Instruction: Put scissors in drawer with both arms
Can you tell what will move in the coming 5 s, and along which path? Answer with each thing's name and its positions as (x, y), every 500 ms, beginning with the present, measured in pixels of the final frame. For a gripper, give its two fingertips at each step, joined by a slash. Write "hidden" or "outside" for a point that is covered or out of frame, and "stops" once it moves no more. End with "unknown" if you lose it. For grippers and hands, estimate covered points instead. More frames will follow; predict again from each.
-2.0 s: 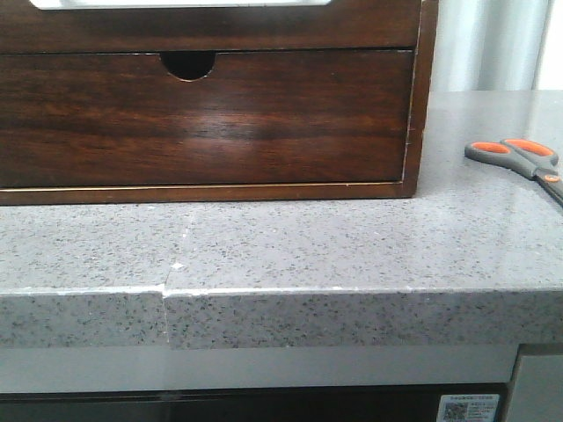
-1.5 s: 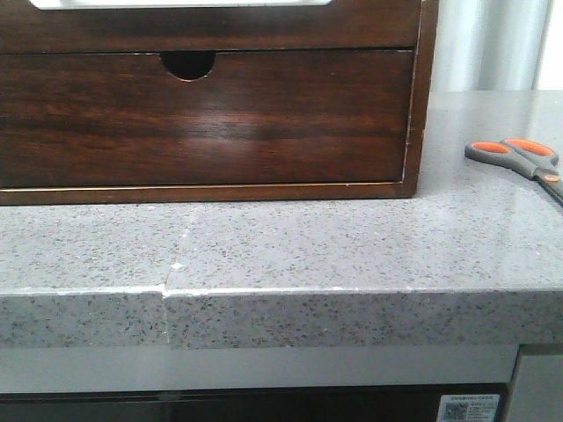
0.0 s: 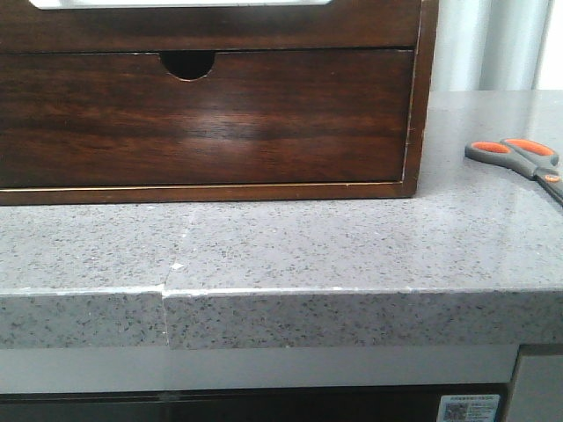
left gripper: outside outside outside outside outside outside outside (111, 4)/(111, 0) (121, 4)/(121, 0) (129, 4)/(129, 0) (126, 5)/(126, 0)

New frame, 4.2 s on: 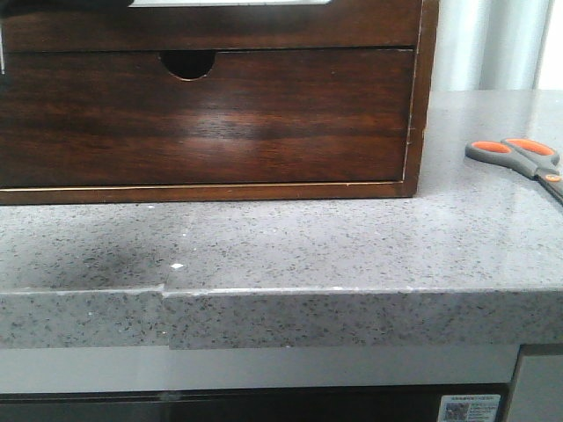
dark wooden drawer with white handle: (202, 24) (202, 24) (204, 25) (210, 27) (219, 26) (228, 24) (237, 26) (245, 32) (246, 39) stops
left gripper: (128, 4)/(128, 0) (129, 5)/(129, 0) (120, 5)/(120, 0) (96, 6)/(97, 0) outside outside outside outside outside outside outside

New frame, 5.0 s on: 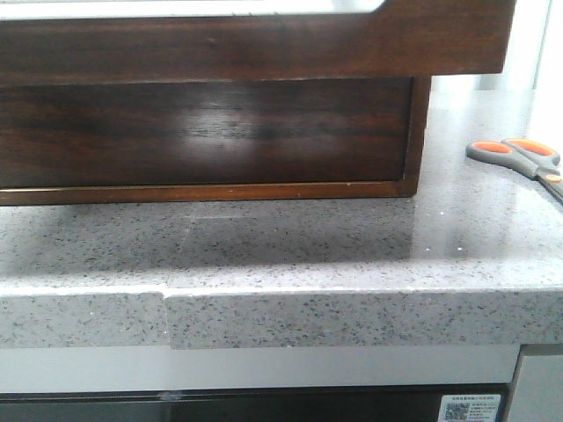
right gripper: outside outside (542, 115)/(561, 115) (530, 137)/(561, 136) (518, 158)/(561, 157) (507, 179)/(561, 178) (513, 181)/(561, 179) (520, 182)/(561, 180) (529, 184)/(561, 180) (535, 184)/(561, 179) (550, 45)/(561, 42)

